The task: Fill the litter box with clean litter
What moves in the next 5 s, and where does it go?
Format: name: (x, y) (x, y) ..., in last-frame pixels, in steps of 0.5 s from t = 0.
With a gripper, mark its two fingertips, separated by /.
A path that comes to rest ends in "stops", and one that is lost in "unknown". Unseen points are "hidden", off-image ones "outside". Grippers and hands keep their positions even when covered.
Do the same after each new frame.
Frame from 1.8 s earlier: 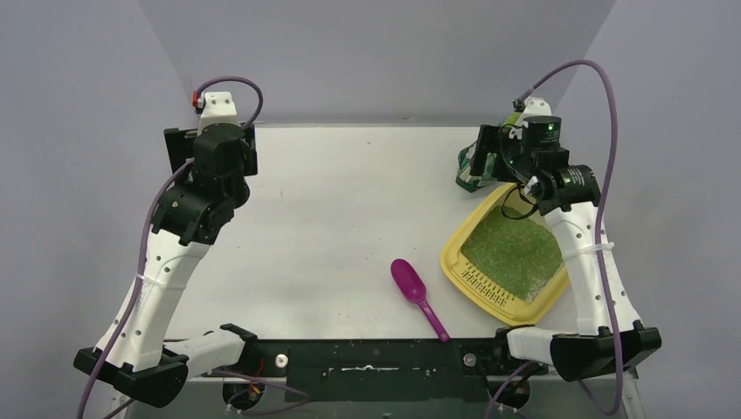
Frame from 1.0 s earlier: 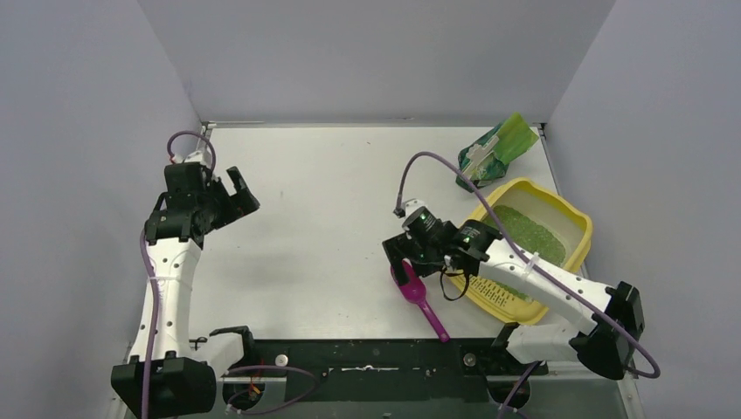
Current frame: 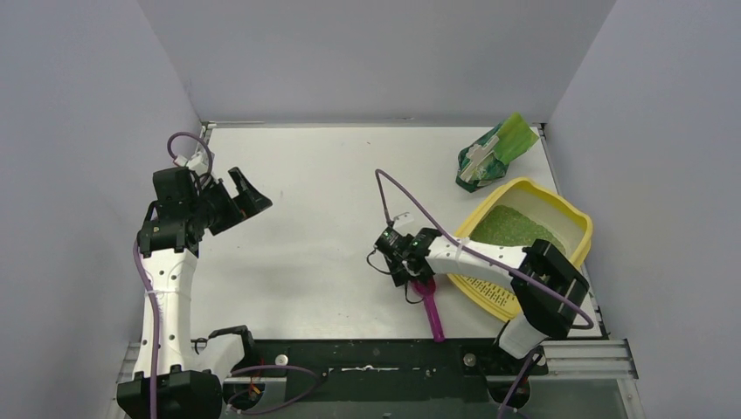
magenta plastic scoop: (427, 297) (412, 296) stops
green litter bag: (496, 153) (496, 153) (496, 153) (496, 153) (489, 157) (477, 160) (439, 171) (384, 195) (356, 222) (338, 239) (339, 239)
long metal bag clip: (479, 157) (479, 157) (479, 157) (479, 160) (477, 161) (473, 164) (437, 177) (391, 200) (372, 225) (361, 241) (361, 240)
robot's left gripper: (241, 216)/(270, 201) (241, 218)/(270, 204) (242, 218)/(271, 204) (243, 219)/(273, 206) (244, 221)/(273, 207) (244, 221)/(274, 208) (245, 225)/(274, 211) (238, 229)/(269, 215) (228, 229)/(261, 215) (243, 212)/(274, 211) (292, 190)/(313, 208)
robot's right gripper: (406, 277)/(432, 267) (419, 205)/(457, 202) (504, 144)/(535, 165) (495, 127)/(522, 146) (491, 139)/(504, 146) (483, 137)/(488, 139) (422, 147)/(428, 147) (359, 185)/(364, 182) (335, 214)/(339, 210) (332, 225)/(334, 221) (331, 216)/(344, 198)

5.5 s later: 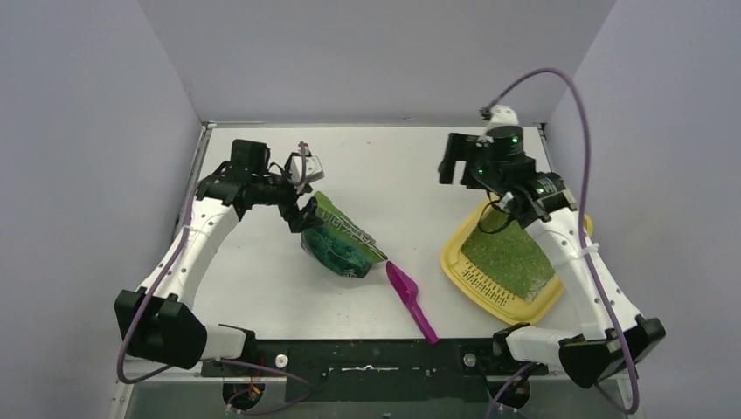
yellow litter box: (516, 251) (516, 251) (516, 249) (505, 245) (489, 234) (472, 223) (459, 213) stops
robot's left gripper: (312, 191)/(324, 221) (310, 213)/(313, 222) (312, 219)/(313, 221) (311, 224)/(311, 225) (304, 234)/(305, 235) (303, 235)/(304, 237) (303, 232)/(309, 239) (306, 229)/(314, 241) (311, 224)/(319, 238) (312, 231)/(315, 236) (312, 232)/(314, 235)
robot's right gripper: (439, 168)/(478, 171) (489, 207)/(521, 229) (470, 194)/(496, 214) (446, 193)/(471, 210) (405, 186)/(429, 196) (392, 186)/(417, 191) (424, 176)/(453, 180) (388, 204)/(412, 187) (369, 250)/(378, 214) (367, 248)/(371, 224) (368, 238)/(370, 226)

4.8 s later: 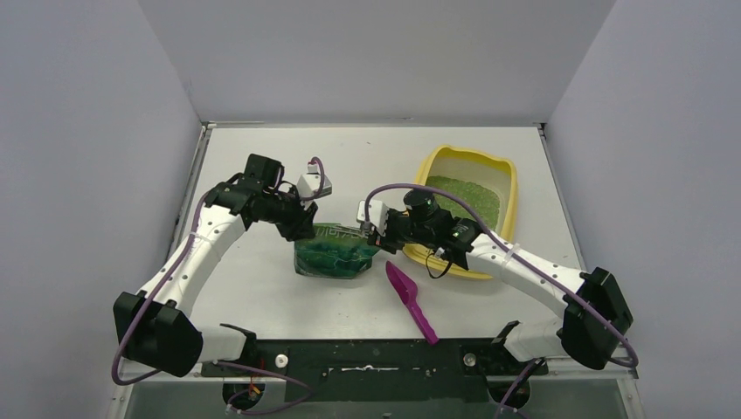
green litter bag: (339, 250) (339, 250) (339, 250) (338, 247) (339, 244) (339, 244) (339, 244) (339, 244) (339, 244) (339, 241) (339, 234)
long metal bag clip: (361, 233) (362, 228) (366, 213) (366, 249) (354, 303) (356, 312) (358, 307) stops
robot's left gripper: (312, 232)/(314, 236) (312, 232)/(314, 235) (310, 229)/(314, 234) (288, 204)/(314, 225) (232, 209)/(272, 212) (222, 217)/(261, 213) (220, 223)/(255, 209) (248, 226)/(276, 210) (275, 217)/(292, 200) (298, 214)/(306, 207) (317, 205)/(319, 204)
robot's right gripper: (367, 240)/(370, 225) (368, 234)/(369, 229) (375, 220)/(376, 216) (376, 248)/(378, 245) (360, 303)/(361, 299) (355, 313)/(358, 304) (358, 297)/(365, 282) (375, 219)/(410, 201) (412, 165)/(446, 174) (418, 172)/(452, 183) (389, 192)/(418, 201)

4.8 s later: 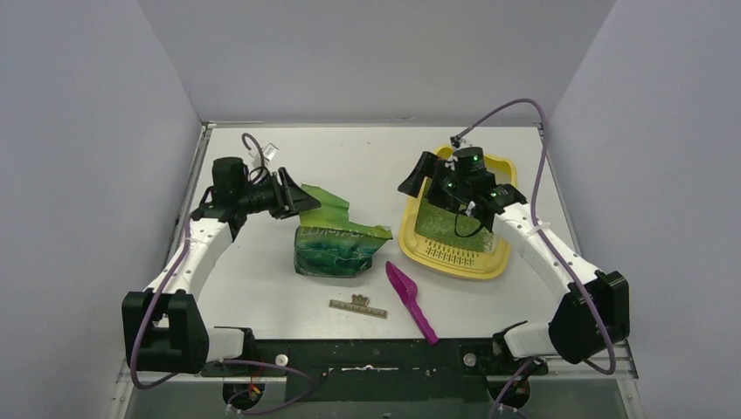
robot's left gripper: (313, 206)/(320, 203) (317, 203)/(317, 204) (317, 202)/(317, 203) (311, 200)/(317, 209) (313, 214)/(316, 219) (316, 219)/(317, 220) stops
robot's right gripper: (400, 187)/(429, 199) (364, 204)/(390, 202) (340, 218)/(353, 202) (340, 211)/(341, 208) (337, 214)/(339, 211) (339, 215)/(343, 210) (377, 182)/(396, 164) (371, 216)/(383, 200) (364, 229)/(371, 217) (363, 229)/(371, 217) (359, 225)/(364, 216)

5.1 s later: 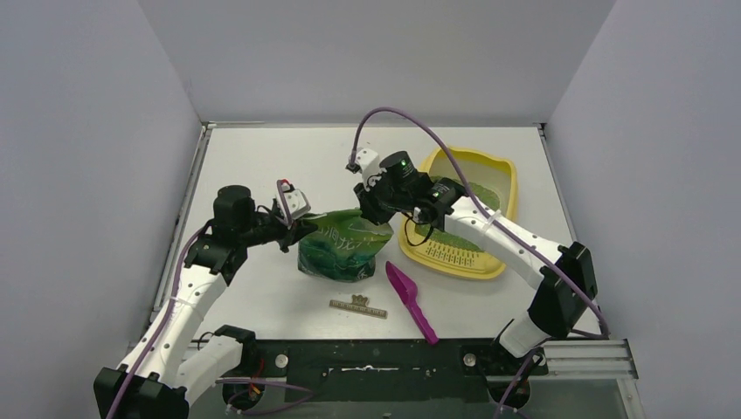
robot's left gripper: (317, 225)/(318, 226) (317, 225)/(318, 227) (317, 226)/(318, 228) (317, 227)/(318, 228) (318, 227)/(318, 229) (317, 228)/(318, 230) (309, 212)/(320, 230) (319, 200)/(326, 214) (321, 205)/(321, 207) stops
robot's right gripper: (362, 213)/(366, 209) (361, 194)/(370, 191) (369, 208)/(381, 188) (362, 244)/(364, 217) (358, 240)/(360, 214) (355, 235)/(355, 232) (357, 257)/(356, 251) (344, 239)/(348, 230) (340, 230)/(341, 229) (343, 233)/(346, 224) (376, 221)/(386, 200)

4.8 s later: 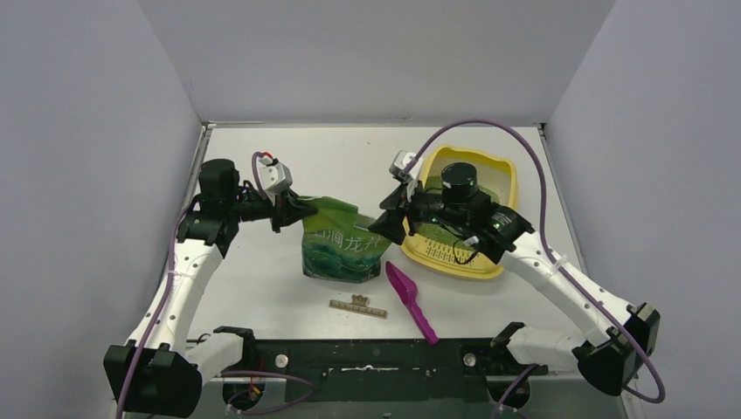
magenta plastic scoop: (410, 299) (410, 299) (410, 299) (410, 299) (410, 299) (410, 299) (410, 299) (410, 298) (409, 296) (416, 286) (409, 260)
robot's left gripper: (317, 207)/(317, 209) (317, 209)/(317, 211) (319, 213)/(319, 215) (311, 202)/(320, 223) (279, 203)/(307, 225) (259, 230)/(291, 242) (254, 233)/(288, 243) (257, 233)/(290, 242) (257, 233)/(290, 243) (268, 234)/(299, 246) (280, 234)/(305, 247)
robot's right gripper: (369, 225)/(380, 205) (369, 226)/(379, 209) (364, 207)/(370, 201) (392, 210)/(419, 192) (417, 264)/(447, 262) (408, 301)/(437, 297) (403, 308)/(435, 301) (407, 319)/(426, 313) (410, 316)/(418, 313) (415, 312)/(423, 308) (415, 280)/(423, 275)

